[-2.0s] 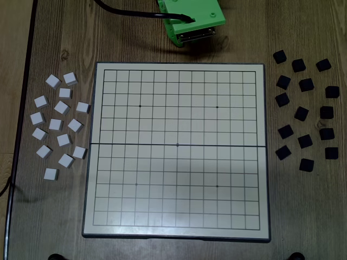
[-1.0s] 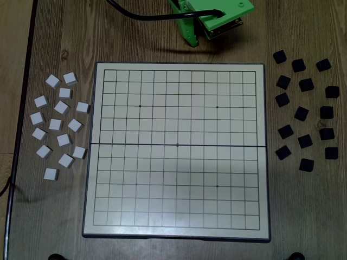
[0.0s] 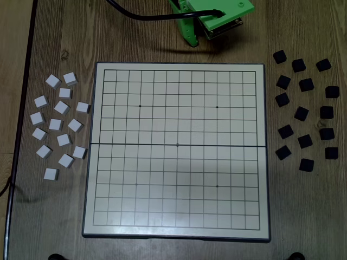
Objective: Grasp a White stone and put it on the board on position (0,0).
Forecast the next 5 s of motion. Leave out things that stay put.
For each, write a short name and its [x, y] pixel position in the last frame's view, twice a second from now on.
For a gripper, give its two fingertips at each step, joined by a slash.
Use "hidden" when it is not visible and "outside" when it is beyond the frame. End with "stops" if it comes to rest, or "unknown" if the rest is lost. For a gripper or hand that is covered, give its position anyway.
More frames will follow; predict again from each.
gripper: [184, 18]/[188, 16] [184, 18]/[188, 16] [185, 17]/[187, 17] [179, 8]/[180, 8] outside [126, 6]/[128, 6] [88, 12]/[89, 11] [66, 35]/[68, 34] [50, 61]/[51, 60] [48, 66]/[49, 65] [46, 71]/[47, 70]

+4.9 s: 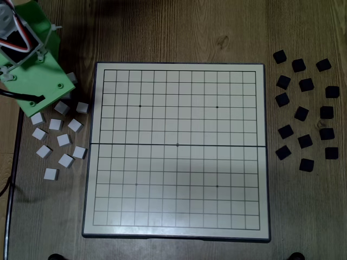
gripper: [46, 70]/[47, 69] [46, 74]/[50, 71] [48, 78]/[53, 74] [48, 81]/[53, 77] [44, 85]/[49, 81] [49, 85]/[55, 80] [50, 90]/[55, 85] [52, 87]/[53, 87] [57, 80]/[58, 79] [59, 78]/[60, 78] [56, 77]/[58, 77]

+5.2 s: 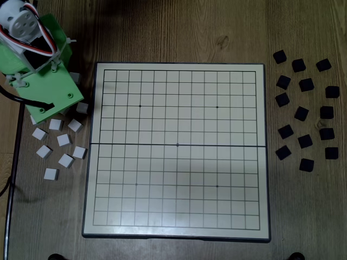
white cube stone: hidden hidden hidden hidden [62, 77] [74, 73] hidden hidden hidden hidden hidden
gripper: [52, 82]/[57, 80] [53, 85]/[57, 82] [51, 87]/[52, 86] [56, 79]/[57, 79] [55, 71]/[56, 71] [89, 53]/[91, 53] [136, 73]/[137, 73] [153, 82]/[154, 82] [158, 108]/[160, 108] [162, 123]/[164, 123] [163, 125]/[165, 125]

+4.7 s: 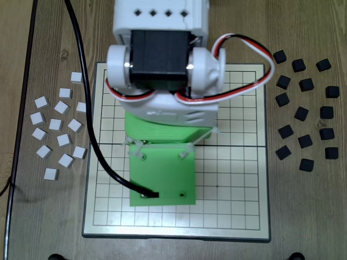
gripper: [163, 125]/[164, 125] [167, 129]/[168, 129] [168, 131]/[169, 131] [168, 131]/[170, 131] [169, 131]/[170, 131] [169, 132]/[170, 132] [169, 133]/[170, 133] [169, 134]/[171, 134] [169, 134]/[171, 134] [169, 134]/[175, 133] [169, 134]/[176, 134]

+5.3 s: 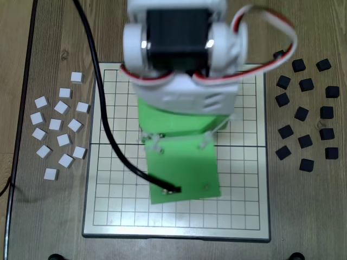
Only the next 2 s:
gripper: [170, 129]/[182, 129] [174, 122]/[177, 122] [174, 121]/[175, 121] [175, 66]/[177, 66] [174, 36]/[175, 36]

